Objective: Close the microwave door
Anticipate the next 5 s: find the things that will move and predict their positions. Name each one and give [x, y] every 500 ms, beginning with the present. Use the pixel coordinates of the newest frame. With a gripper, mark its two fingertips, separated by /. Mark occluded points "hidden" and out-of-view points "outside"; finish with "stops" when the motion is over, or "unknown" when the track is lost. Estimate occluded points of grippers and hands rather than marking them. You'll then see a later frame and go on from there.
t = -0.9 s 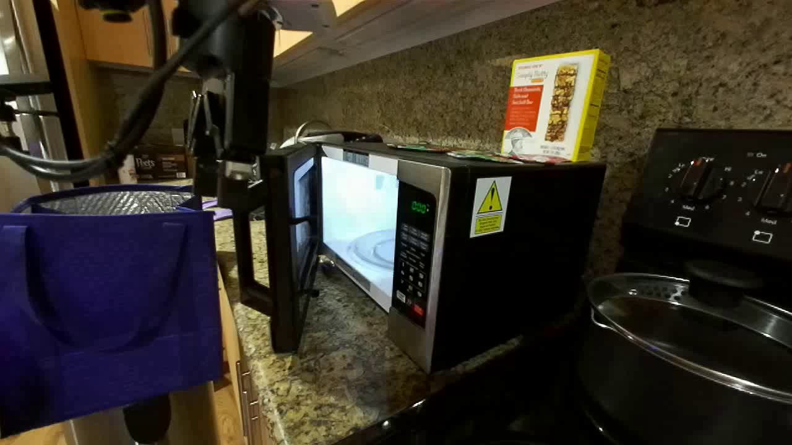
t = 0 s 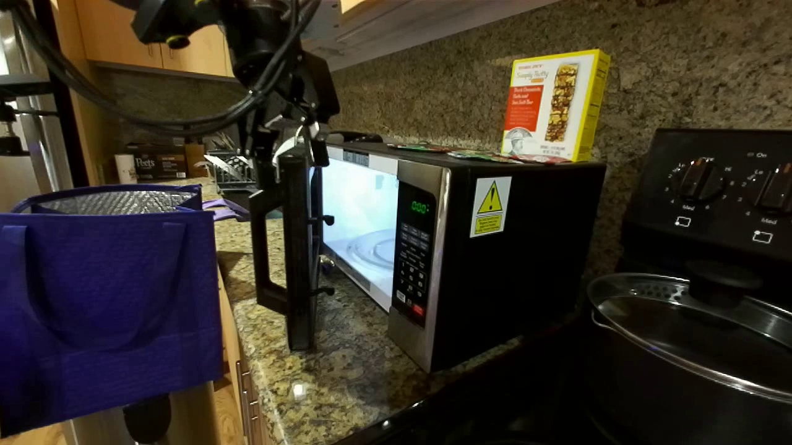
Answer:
microwave door: [297, 239] [320, 236] [339, 232] [330, 234] [320, 236] [320, 236] [321, 236] [318, 237] [311, 238] stops
black robot gripper: [265, 188]/[322, 166] [312, 170]/[368, 137] [346, 146]/[398, 109] [333, 145]/[390, 114] [320, 145]/[381, 119] [294, 145]/[359, 129] [267, 146]/[336, 139] [248, 147]/[318, 147] [238, 149]/[307, 151] [229, 145]/[296, 148] [221, 129]/[287, 128]

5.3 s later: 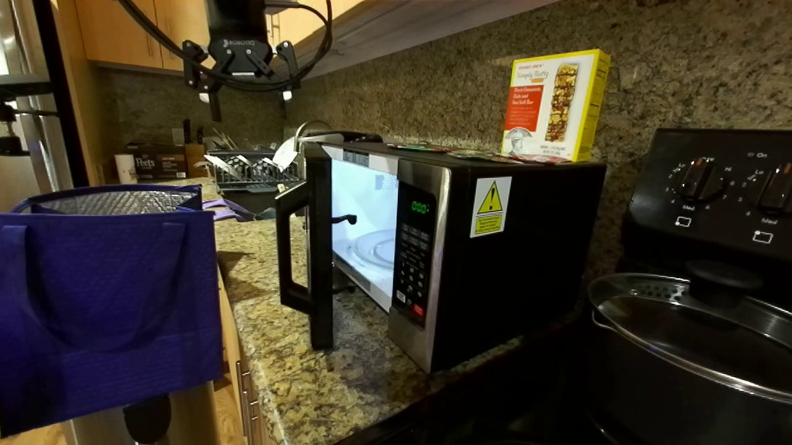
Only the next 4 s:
microwave door: [312, 237] [312, 237] [332, 234] [346, 231] stops
black robot gripper: [217, 120]/[282, 117] [220, 147]/[290, 151] [259, 171]/[328, 174] [287, 180]/[355, 182] [308, 184]/[381, 184] [314, 168]/[393, 162] [296, 128]/[368, 117] [292, 112]/[335, 99] [289, 96]/[303, 80]

